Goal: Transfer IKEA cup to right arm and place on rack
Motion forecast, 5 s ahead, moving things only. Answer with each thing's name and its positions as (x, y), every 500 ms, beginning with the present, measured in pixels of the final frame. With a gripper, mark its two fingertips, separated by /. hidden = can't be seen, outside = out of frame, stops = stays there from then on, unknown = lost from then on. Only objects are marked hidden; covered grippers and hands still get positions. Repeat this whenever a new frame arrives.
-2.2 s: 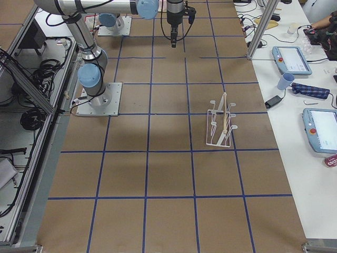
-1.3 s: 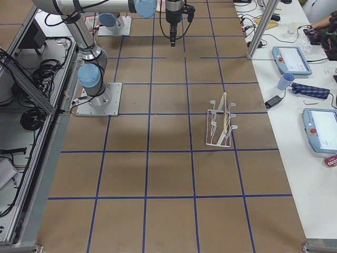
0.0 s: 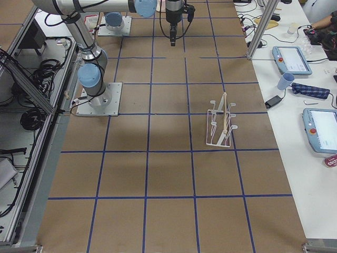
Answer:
robot's right gripper: (174, 36)/(173, 46) (174, 35)/(173, 46) (174, 27)/(173, 40) (175, 13)/(173, 28) (177, 5)/(174, 22) (179, 4)/(175, 21) outside/(176, 17) outside/(176, 13) outside/(179, 9) outside/(178, 11) outside/(180, 11)

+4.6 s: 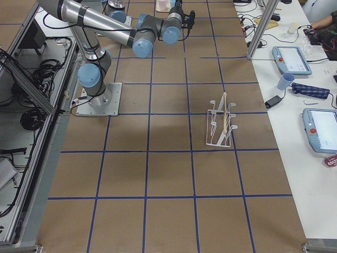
robot's right gripper: outside/(178, 11) outside/(180, 11) outside/(179, 9) outside/(178, 5) outside/(178, 4) outside/(177, 3) outside/(177, 2) outside outside outside outside/(186, 4)

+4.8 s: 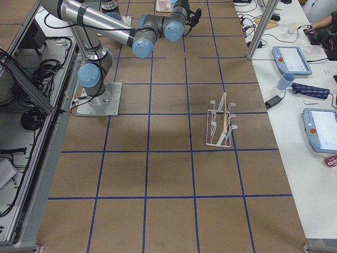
yellow plastic cup: hidden hidden hidden (187, 48) (191, 60) (194, 72) (200, 79) (206, 86) (211, 92) (211, 96) (212, 100)
robot's right gripper: outside (192, 1)/(187, 12) (190, 24)/(185, 34) (186, 44)/(182, 54) (185, 57)/(184, 65) (194, 64)/(195, 72) (202, 75)/(204, 83) (210, 79)/(212, 87) (213, 86)/(215, 94) (213, 90)/(214, 98) (213, 92)/(214, 101)

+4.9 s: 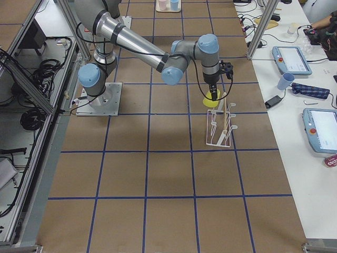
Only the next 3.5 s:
yellow plastic cup: (212, 99) (211, 102) (211, 105) (210, 106) stops
robot's right gripper: (213, 92)/(214, 101) (212, 95)/(214, 104) (212, 99)/(214, 107) (213, 100)/(214, 109) (212, 93)/(214, 106) (200, 79)/(202, 92) (184, 58)/(184, 70) (177, 41)/(177, 52)

